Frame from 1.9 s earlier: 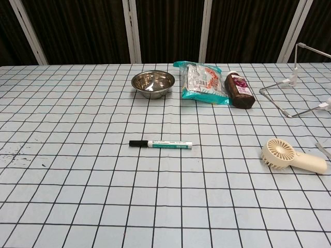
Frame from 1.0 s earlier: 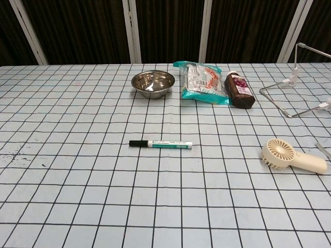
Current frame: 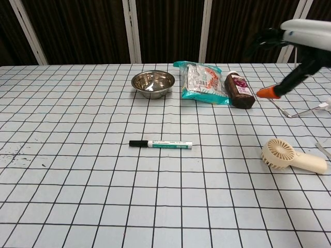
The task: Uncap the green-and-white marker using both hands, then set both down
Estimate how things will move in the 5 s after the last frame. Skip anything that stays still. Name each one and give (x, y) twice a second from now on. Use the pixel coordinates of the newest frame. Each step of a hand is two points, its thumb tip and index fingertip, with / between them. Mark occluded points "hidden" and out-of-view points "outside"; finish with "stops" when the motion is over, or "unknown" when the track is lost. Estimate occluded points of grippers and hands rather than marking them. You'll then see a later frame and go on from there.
green-and-white marker: (170, 145) (170, 145) (170, 145) (170, 145) (170, 145) (170, 145) (169, 144) (167, 141) (172, 114) (203, 41) (185, 17)
black marker cap: (139, 144) (139, 144) (139, 144) (139, 144) (139, 144) (139, 144) (137, 144) (134, 141) (135, 119) (153, 43) (130, 22)
right robot hand: (258, 94)/(246, 56) (203, 123)/(197, 98) (178, 143)/(175, 123) (163, 152)/(162, 137) (166, 148)/(167, 138) (174, 146)/(175, 138) (173, 148)/(175, 139) (171, 144)/(173, 135) (177, 117)/(178, 107) (209, 45)/(213, 33) (194, 19)/(198, 12)

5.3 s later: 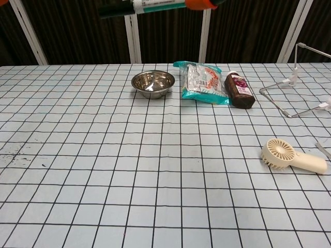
green-and-white marker: (175, 2) (140, 4) (112, 1) (101, 1) (107, 2) (113, 1) (120, 1) (113, 1) (106, 1) (99, 1) (103, 1)
black marker cap: (117, 10) (82, 19) (57, 13) (49, 19) (59, 29) (72, 31) (88, 31) (82, 29) (77, 25) (72, 23) (74, 26)
left robot hand: (7, 1)/(5, 0) (24, 22)/(24, 0) (31, 26)/(33, 0) (37, 26)/(42, 0) (47, 39)/(53, 4) (56, 44)/(63, 13) (59, 46)/(65, 15) (62, 40)/(66, 9) (70, 41)/(72, 12) (79, 38)/(75, 12) (78, 41)/(74, 18)
right robot hand: (186, 3)/(189, 0) (150, 4)/(151, 0) (125, 0)/(125, 0) (117, 0)/(114, 0) (121, 0)/(116, 0) (127, 0)/(119, 0) (130, 0)/(121, 0) (126, 0)/(118, 0) (122, 0)/(114, 0) (118, 0)/(110, 0) (122, 0)/(113, 0)

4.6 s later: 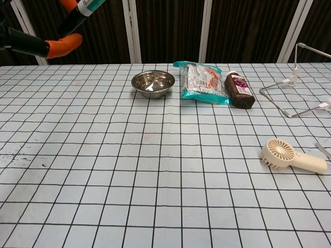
green-and-white marker: (98, 1) (104, 1) (105, 1) (106, 1) (106, 1) (108, 1) (124, 1) (167, 16) (184, 32) (187, 41) (191, 59)
black marker cap: (71, 23) (74, 27) (74, 28) (74, 28) (71, 29) (64, 30) (43, 35) (41, 93) (70, 123) (81, 144) (82, 143)
left robot hand: (81, 38)/(75, 12) (77, 41)/(74, 20) (75, 40)/(73, 21) (77, 41)/(72, 23) (73, 42)/(68, 24) (66, 43)/(62, 25) (47, 48)/(41, 30) (43, 102)/(40, 89) (69, 130)/(70, 120) (84, 147)/(87, 135) (57, 126)/(60, 87)
right robot hand: (118, 0)/(109, 0) (123, 0)/(114, 0) (123, 0)/(114, 0) (123, 0)/(114, 0) (125, 0)/(117, 0) (131, 0)/(124, 0) (154, 0)/(151, 0) (185, 7)/(187, 0) (193, 26)/(198, 15) (195, 36)/(200, 25) (199, 55)/(203, 46)

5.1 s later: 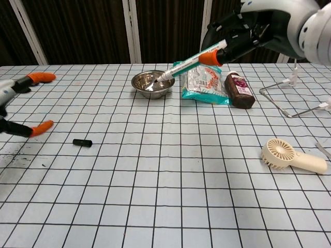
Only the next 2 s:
green-and-white marker: (192, 62) (193, 106) (199, 136) (201, 150) (201, 150)
right robot hand: (200, 59)/(203, 50) (200, 104)/(204, 97) (204, 134)/(207, 127) (213, 146)/(213, 106) (265, 97)/(264, 61)

